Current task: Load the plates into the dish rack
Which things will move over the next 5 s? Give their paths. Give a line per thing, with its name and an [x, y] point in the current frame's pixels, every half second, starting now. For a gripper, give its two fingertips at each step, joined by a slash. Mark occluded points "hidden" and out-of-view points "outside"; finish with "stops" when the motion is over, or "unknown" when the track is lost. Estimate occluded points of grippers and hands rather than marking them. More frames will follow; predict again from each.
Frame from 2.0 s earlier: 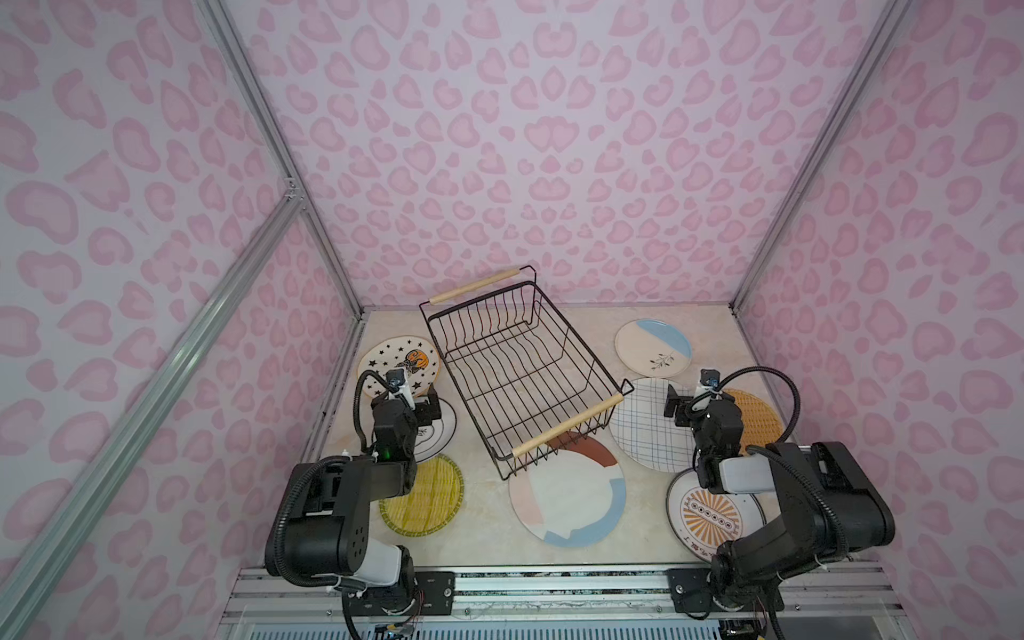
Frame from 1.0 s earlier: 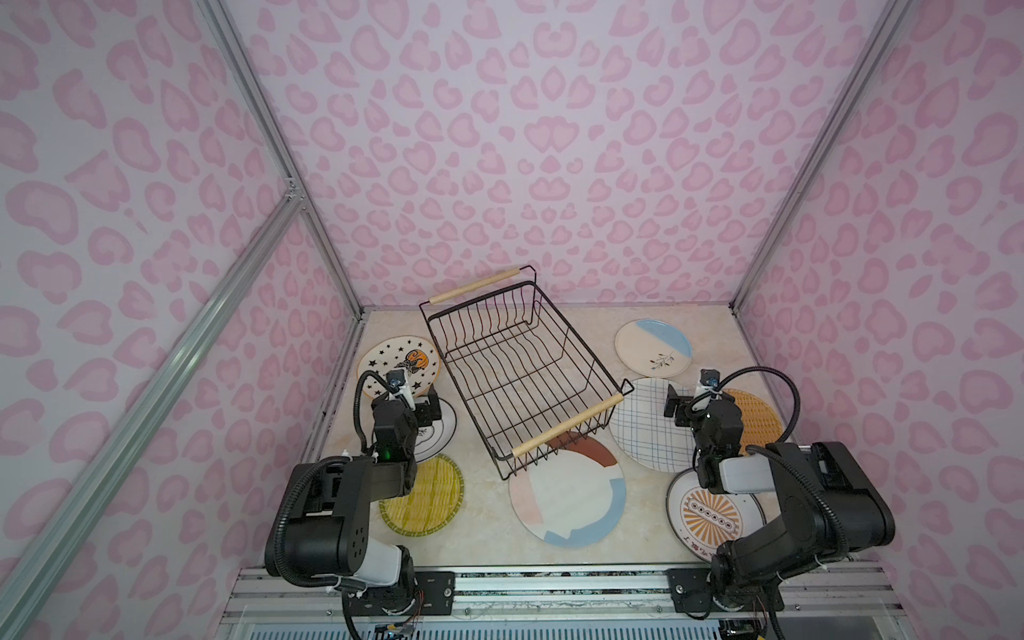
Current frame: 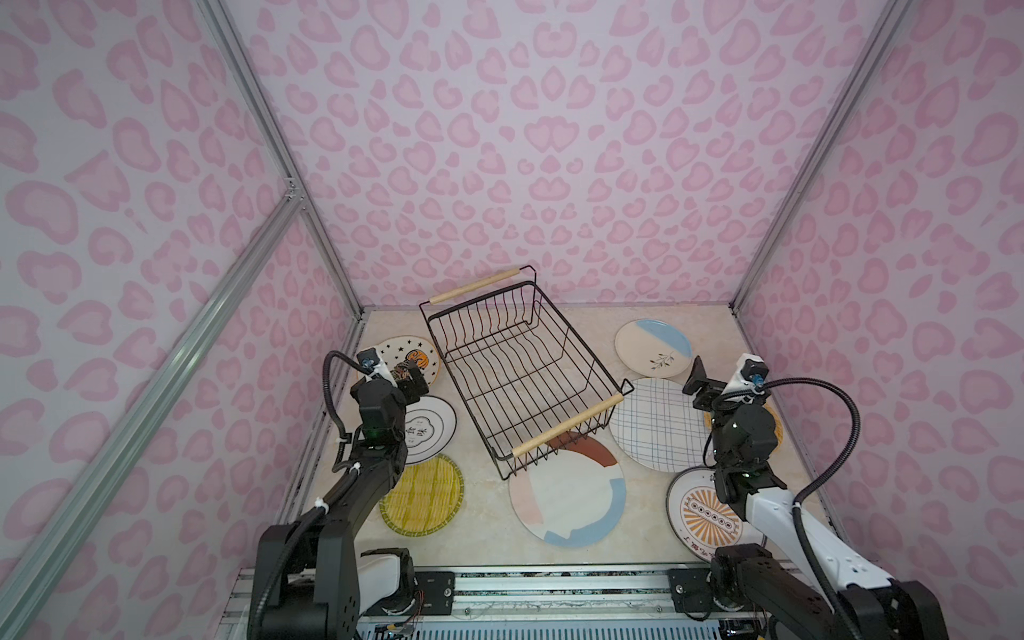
star-patterned plate with orange rim: [398, 368] [398, 368] [398, 368] [398, 368] [399, 367] [402, 364] [406, 358] [408, 357] [392, 349] [395, 333] [405, 314]
robot's left gripper: [372, 374]/[412, 361] [361, 423]/[390, 392] [359, 423]/[372, 392] [368, 407]/[376, 383] [374, 397]/[380, 378] [385, 391]/[389, 376] [394, 387]/[396, 376] [394, 380]/[394, 378] [380, 375]/[380, 372] [361, 380]/[361, 377] [358, 353]/[359, 350]
robot's right gripper: [699, 359]/[745, 370] [717, 371]/[744, 389] [637, 378]/[665, 378] [601, 394]/[629, 385] [583, 403]/[611, 393] stops

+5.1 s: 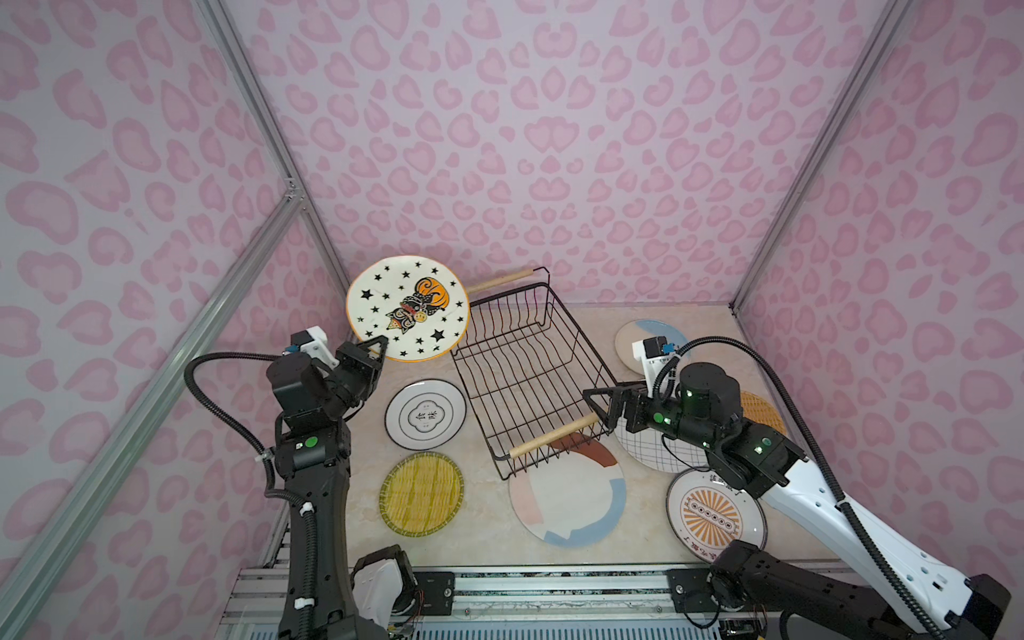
star-patterned plate with orange rim: [408, 309] [493, 326] [535, 340] [540, 341] [544, 345] [553, 336] [562, 325] [567, 313] [559, 308] [559, 319] [557, 322]
robot's left gripper: [383, 341]/[384, 338] [471, 342]/[472, 341] [498, 352]/[499, 350] [499, 350]/[500, 349] [499, 351]/[501, 349] [482, 344]/[495, 342] [432, 376]/[467, 378] [417, 384]/[456, 384] [421, 385]/[458, 386] stops
robot's right gripper: [585, 393]/[616, 386] [591, 353]/[614, 355] [577, 340]/[588, 343] [583, 335]/[586, 337] [586, 338]/[587, 338] [604, 330]/[605, 331] [611, 325]/[613, 325] [596, 295]/[599, 294] [576, 285]/[578, 285] [568, 300]/[570, 299] [561, 301]/[563, 300]

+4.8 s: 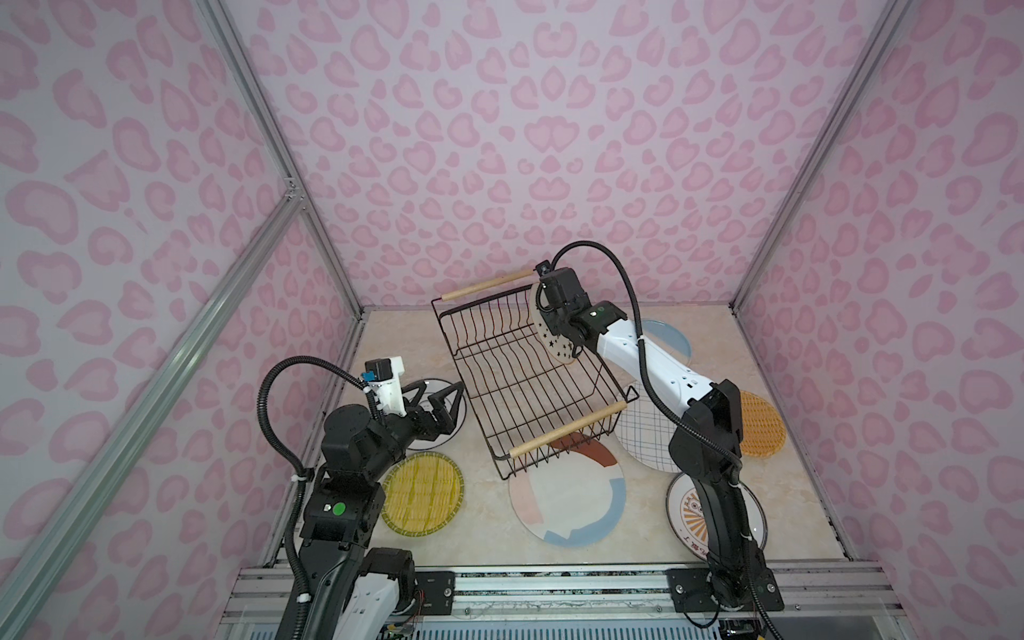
robot's right gripper: [562, 302]/[564, 301] [561, 304]/[563, 303] [560, 307]/[562, 306] [558, 307]/[561, 305] [553, 303]/[563, 298] [552, 297]/[567, 290] [548, 297]/[568, 288] [541, 303]/[577, 289] [535, 309]/[569, 295] [548, 310]/[581, 299] [543, 313]/[576, 301]

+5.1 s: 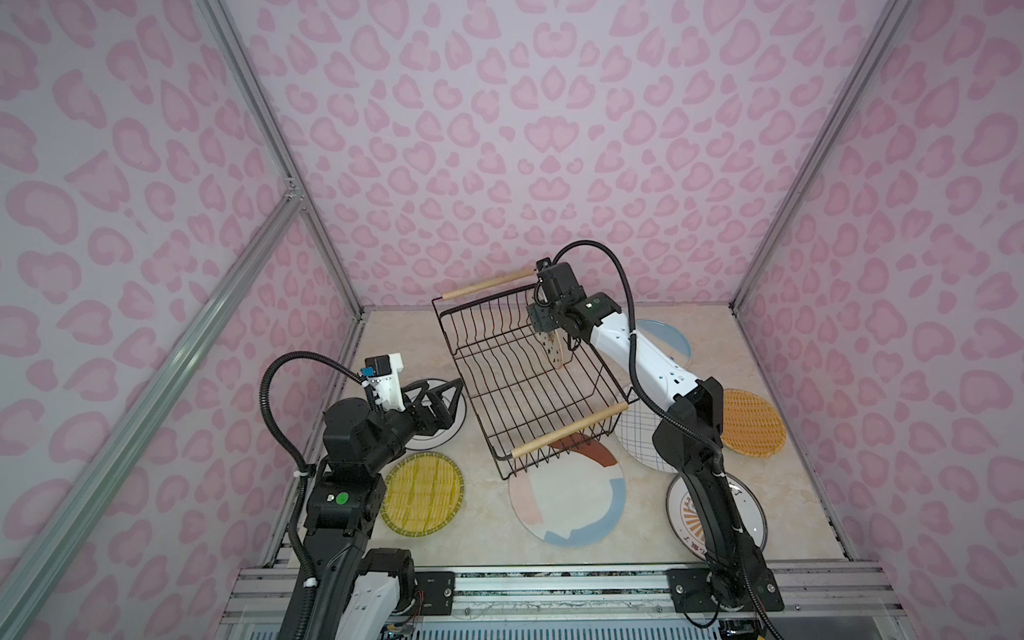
white plate with dark rim and central emblem: [426, 414] [426, 414] [426, 414] [426, 414] [426, 414] [426, 414] [427, 413] [430, 409] [423, 402] [403, 382] [416, 341]
robot's left gripper: [429, 383]/[461, 382] [429, 384]/[461, 382] [438, 396]/[468, 385] [391, 430]/[419, 402] [388, 451]/[406, 421] [392, 445]/[406, 418] [396, 436]/[407, 415] [399, 432]/[403, 423] [397, 423]/[398, 420] [364, 413]/[366, 411] [365, 373]/[367, 370]
robot's right gripper: [538, 312]/[572, 299] [542, 301]/[579, 289] [581, 363]/[622, 352] [584, 420]/[617, 402] [586, 434]/[611, 410] [584, 432]/[608, 410] [585, 432]/[608, 410] [588, 430]/[611, 409] [589, 429]/[613, 408] [587, 430]/[613, 409] [591, 409]/[618, 394]

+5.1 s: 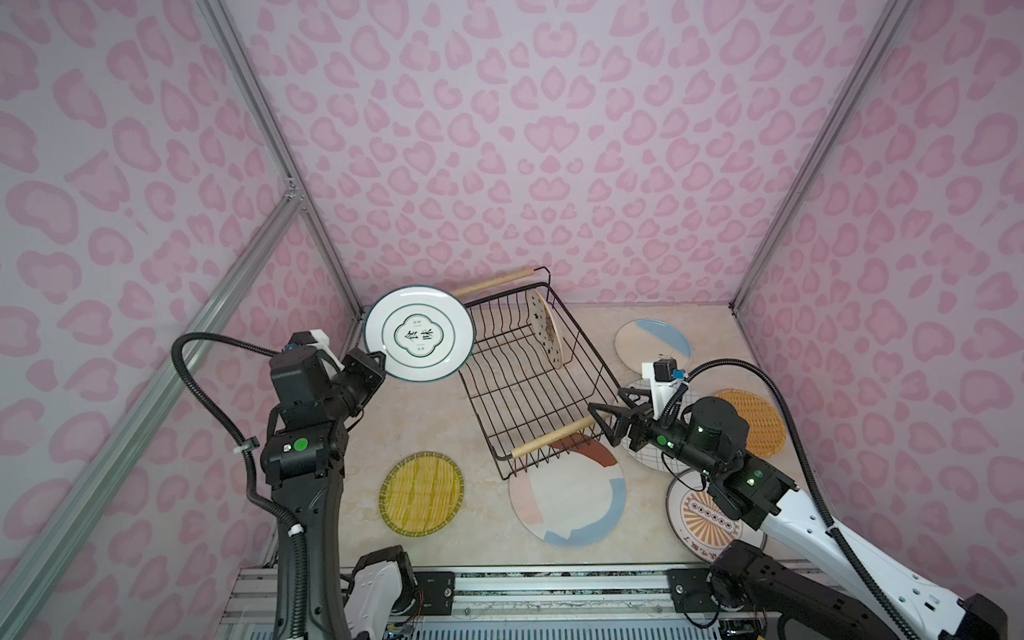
white plate with dark rim and central emblem: [419, 333] [498, 319] [530, 334] [531, 336] [531, 336] [531, 336] [532, 331] [542, 309] [538, 309] [530, 316] [527, 323]
robot's left gripper: [381, 357]/[382, 355] [467, 325]/[468, 324] [488, 339]/[490, 338] [489, 341]/[490, 340] [489, 341]/[490, 340] [489, 340]/[490, 339] [471, 339]/[485, 330] [442, 327]/[461, 319] [439, 336]/[456, 320] [441, 361]/[464, 347] [441, 394]/[469, 385]
robot's right gripper: [590, 405]/[618, 391] [598, 377]/[623, 373] [578, 350]/[600, 353] [562, 332]/[577, 337] [567, 330]/[575, 334] [570, 333]/[572, 333] [576, 330]/[577, 330] [582, 301]/[584, 301] [561, 291]/[563, 290] [540, 298]/[542, 297] [540, 303]/[542, 302]

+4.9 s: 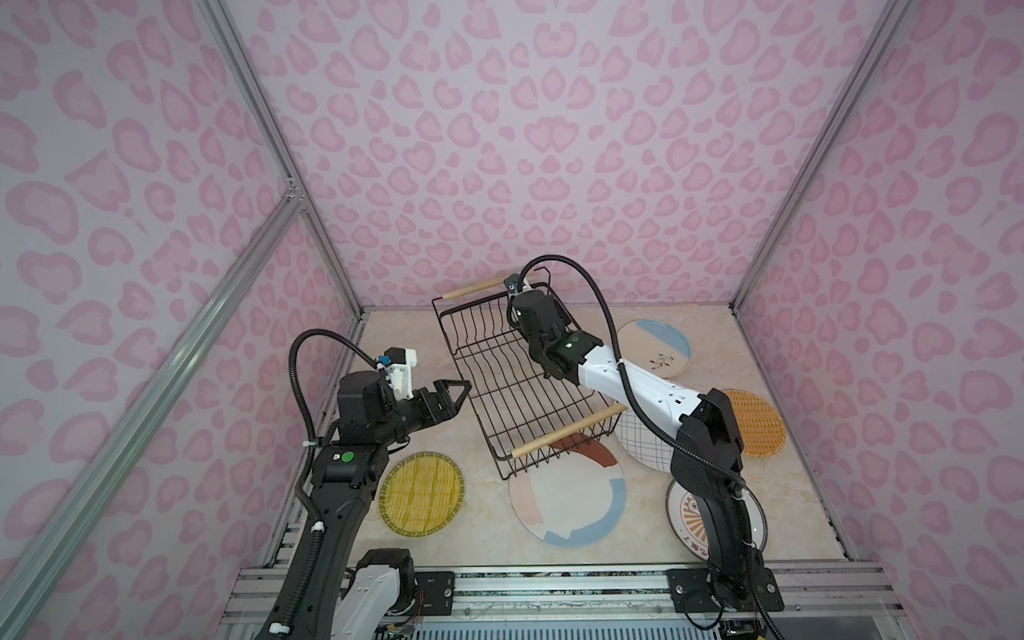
robot's left gripper: [442, 394]/[469, 384] [441, 395]/[470, 387] [444, 397]/[471, 389] [444, 396]/[471, 388] [443, 395]/[469, 387] [442, 395]/[468, 386] [441, 396]/[466, 386] [439, 398]/[464, 388] [428, 446]/[455, 423] [433, 490]/[460, 459] [439, 469]/[460, 437]
robot's right gripper: [540, 301]/[541, 301] [540, 308]/[541, 307] [542, 310]/[543, 309] [542, 312]/[543, 311] [543, 315]/[545, 314] [543, 313]/[547, 310] [538, 305]/[546, 301] [554, 317]/[568, 312] [595, 369]/[616, 362] [608, 393]/[647, 382] [606, 401]/[652, 387]

